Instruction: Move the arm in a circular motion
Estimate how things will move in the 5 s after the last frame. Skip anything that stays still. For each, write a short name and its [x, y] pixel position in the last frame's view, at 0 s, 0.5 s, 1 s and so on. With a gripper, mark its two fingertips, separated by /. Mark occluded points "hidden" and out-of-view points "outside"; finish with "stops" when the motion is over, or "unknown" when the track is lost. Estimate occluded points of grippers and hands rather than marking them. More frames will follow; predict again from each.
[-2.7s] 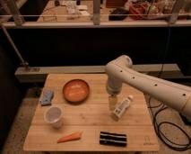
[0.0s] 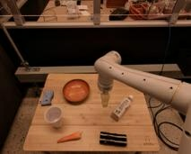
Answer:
robot's right gripper: [106, 106]/[102, 88] [108, 105]/[104, 87] [116, 105]/[114, 87] [122, 110]/[119, 91] [121, 125]/[116, 102] [101, 136]/[94, 113] [81, 128]/[70, 109] [80, 109]/[71, 93] [93, 92]/[87, 77] [110, 88]/[107, 73] [129, 99]/[129, 80]

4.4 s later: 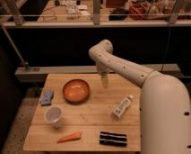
robot's right gripper: [106, 88]/[103, 72] [125, 95]/[125, 78] [135, 111]/[135, 91] [122, 123]/[119, 102] [102, 131]/[94, 109] [82, 123]/[74, 104] [83, 104]/[76, 88] [96, 90]/[93, 75] [114, 88]/[112, 72] [128, 100]/[128, 81] [124, 118]/[123, 97]

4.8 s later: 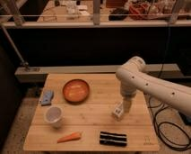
robot's right gripper: [128, 112]/[128, 92] [112, 125]/[109, 103] [90, 127]/[83, 106] [79, 112]/[71, 94] [86, 97]/[81, 81] [104, 93]/[101, 77] [122, 98]/[122, 80] [131, 114]/[131, 94] [119, 124]/[115, 103] [100, 131]/[94, 110] [96, 125]/[89, 105]

